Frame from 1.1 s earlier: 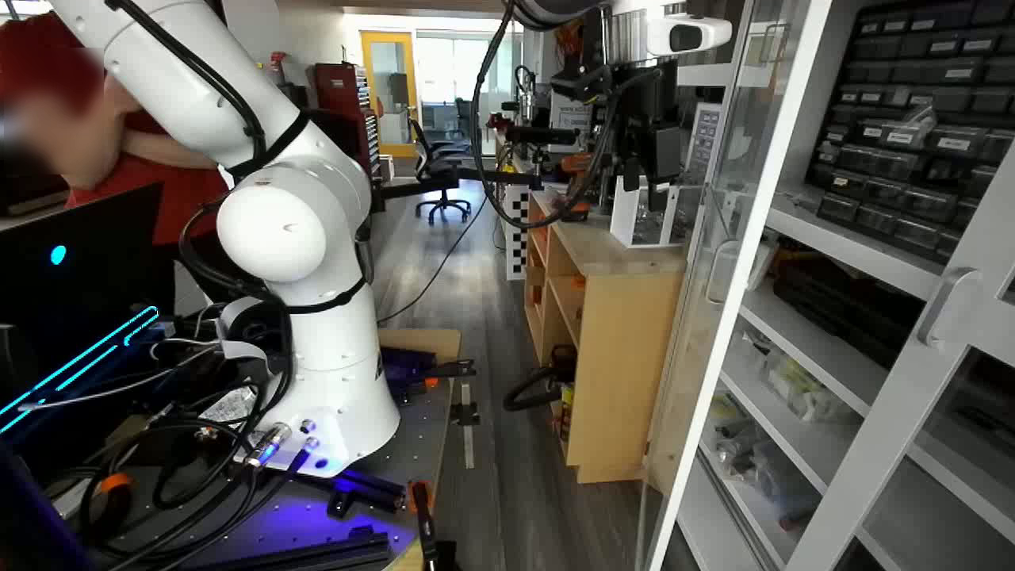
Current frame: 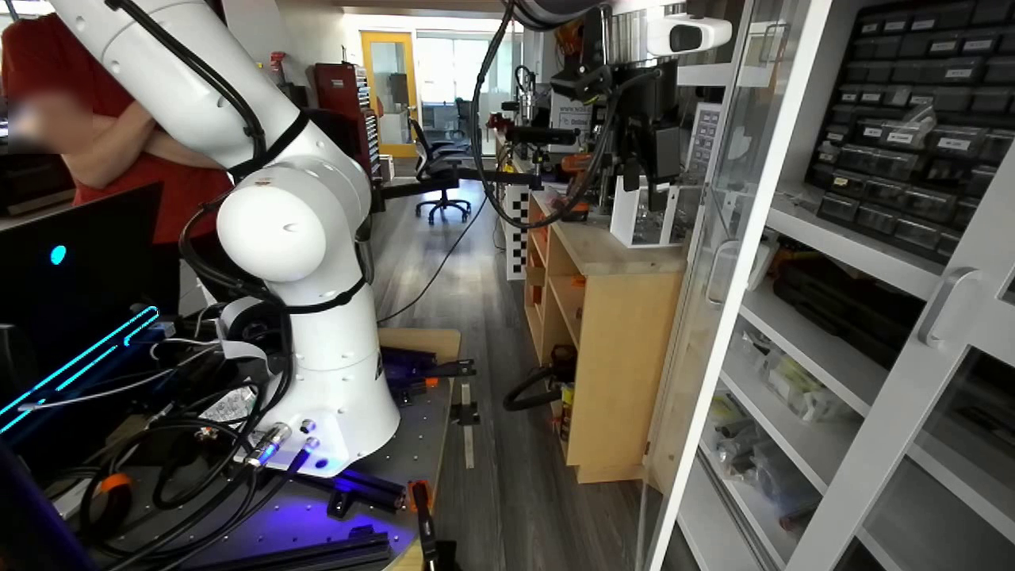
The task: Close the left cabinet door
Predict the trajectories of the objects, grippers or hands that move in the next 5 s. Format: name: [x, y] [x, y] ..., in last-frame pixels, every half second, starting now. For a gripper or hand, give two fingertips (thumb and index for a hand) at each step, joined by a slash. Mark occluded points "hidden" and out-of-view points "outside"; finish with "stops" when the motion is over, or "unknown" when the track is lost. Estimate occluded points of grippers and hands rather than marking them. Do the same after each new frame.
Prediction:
black robot gripper: [631, 190]/[661, 192] [633, 192]/[661, 195] [634, 194]/[660, 198] [639, 196]/[660, 203] [658, 209]/[665, 222] [676, 221]/[682, 235] [699, 246]/[704, 259] [708, 254]/[714, 267] [715, 255]/[721, 268] [723, 254]/[729, 267] [730, 254]/[736, 267]
human hand on the left: [43, 100]/[16, 121] [43, 101]/[16, 121] [43, 102]/[16, 122] [48, 103]/[21, 122] [70, 106]/[44, 113] [79, 109]/[50, 116] [96, 115]/[69, 121] [107, 120]/[79, 126] [122, 121]/[95, 129] [137, 123]/[113, 133] [152, 124]/[131, 136]
human hand on the right: outside outside [127, 82]/[144, 95] outside outside [190, 111]/[211, 125] [199, 112]/[222, 128] [205, 113]/[229, 128] [210, 113]/[233, 128] [214, 114]/[236, 128] [218, 114]/[239, 128]

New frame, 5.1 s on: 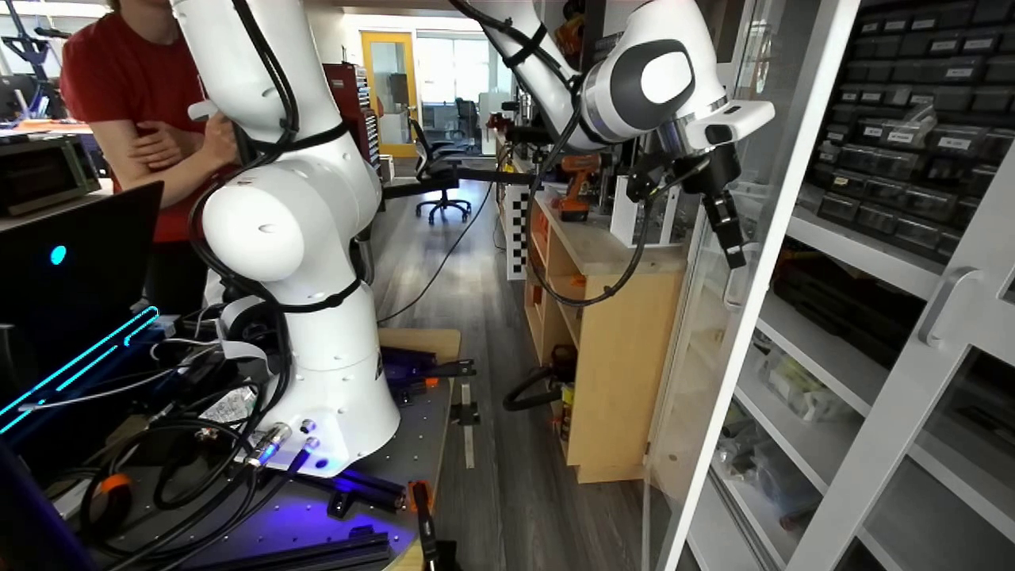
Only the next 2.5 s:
white-framed glass cabinet door: [739, 266] [762, 270] [784, 274] [805, 276] [821, 274] [818, 275]
black robot gripper: [731, 254]/[737, 266] [772, 259]/[781, 271] [812, 263]/[824, 275] [849, 268]/[864, 278] [873, 270]/[893, 279] [853, 258]/[894, 274]
human hand on the right: [219, 114]/[239, 128] outside outside outside [271, 122]/[288, 136] [250, 106]/[273, 117]

